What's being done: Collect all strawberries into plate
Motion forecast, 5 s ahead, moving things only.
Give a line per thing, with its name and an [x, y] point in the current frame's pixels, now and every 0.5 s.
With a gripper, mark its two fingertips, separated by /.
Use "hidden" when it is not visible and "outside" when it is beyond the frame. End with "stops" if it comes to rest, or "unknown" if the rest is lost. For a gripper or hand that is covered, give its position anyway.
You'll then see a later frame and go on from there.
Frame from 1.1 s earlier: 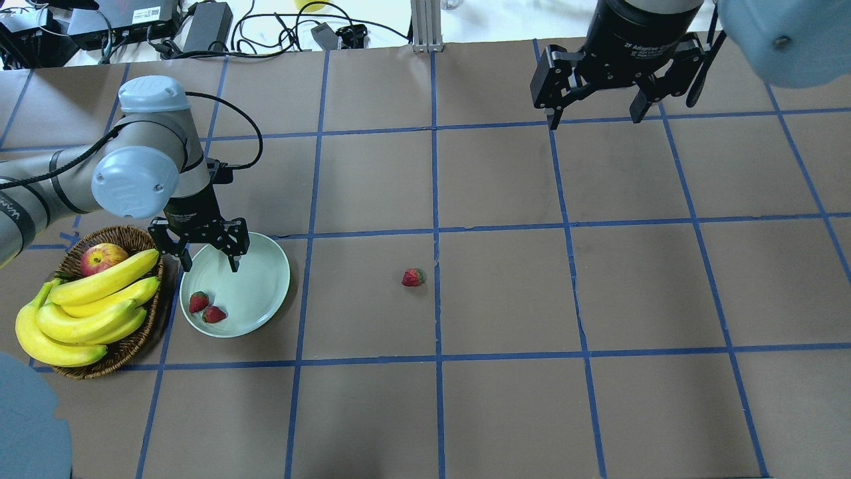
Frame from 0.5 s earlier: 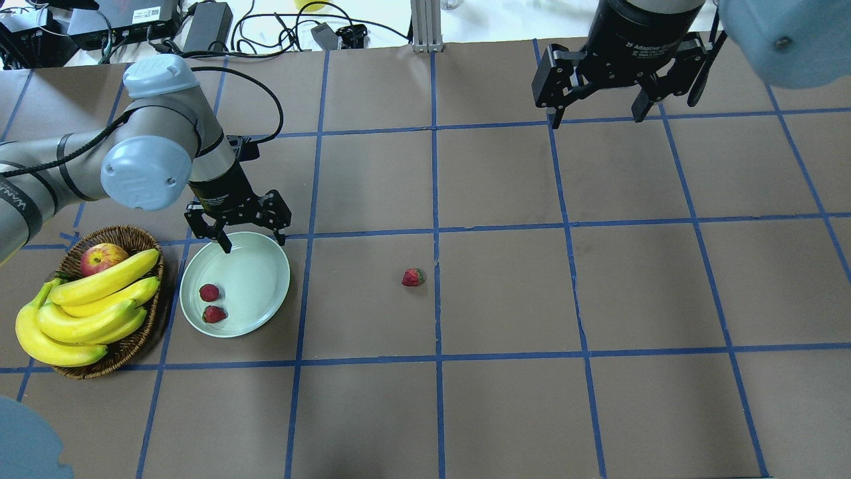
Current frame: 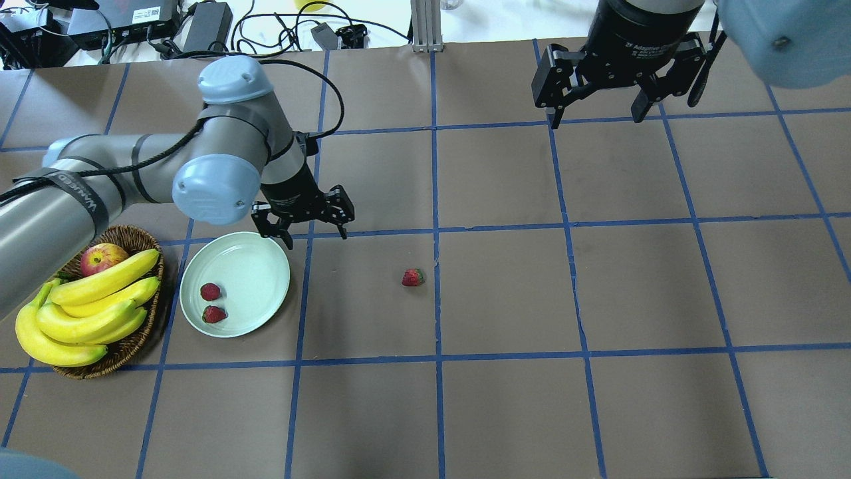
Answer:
red strawberry: [414, 277] [414, 277] [414, 277] [414, 277] [414, 277] [414, 277] [379, 252] [330, 245] [280, 250] [236, 254] [218, 261]
robot's left gripper: [314, 245]/[364, 237] [364, 250]/[411, 256] [392, 259]/[436, 268] [394, 265]/[437, 275] [399, 270]/[432, 277] [407, 272]/[424, 276] [388, 251]/[404, 255] [290, 224]/[307, 227] [226, 232]/[243, 234] [215, 236]/[243, 239] [193, 215]/[242, 218]

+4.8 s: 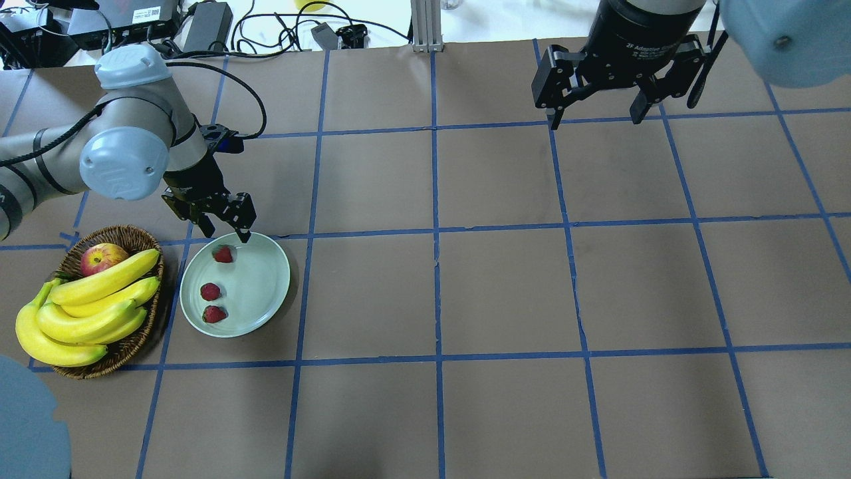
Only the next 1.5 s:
robot's left gripper: [201, 227]/[247, 233] [170, 182]/[226, 180] [141, 148]/[209, 145] [157, 150]/[230, 143]

